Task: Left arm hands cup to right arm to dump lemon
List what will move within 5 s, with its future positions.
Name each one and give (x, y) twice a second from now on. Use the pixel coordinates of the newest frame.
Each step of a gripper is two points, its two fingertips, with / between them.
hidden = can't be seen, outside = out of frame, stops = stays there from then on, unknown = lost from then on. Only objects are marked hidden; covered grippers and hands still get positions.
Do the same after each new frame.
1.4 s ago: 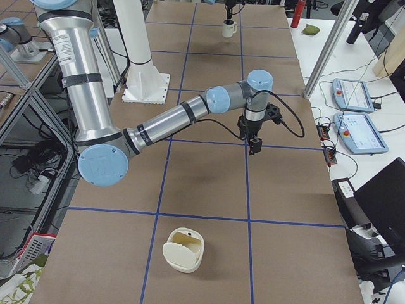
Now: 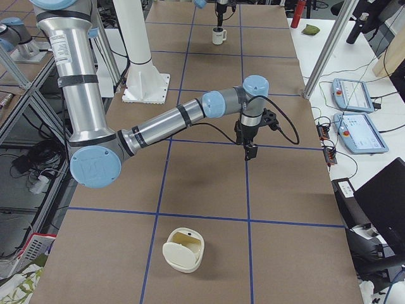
robot's left gripper: (216, 28)/(217, 31) (220, 16)/(219, 22) (228, 0)/(226, 6) outside/(229, 4) outside stops
robot's right gripper: (239, 144)/(247, 160) (238, 147)/(246, 163) (230, 164)/(235, 184) (217, 177)/(220, 199) (220, 189)/(222, 212) (231, 187)/(233, 209) (239, 185)/(242, 207) (241, 184)/(244, 206) (234, 182)/(236, 204) (229, 181)/(231, 203) (230, 181)/(232, 203)

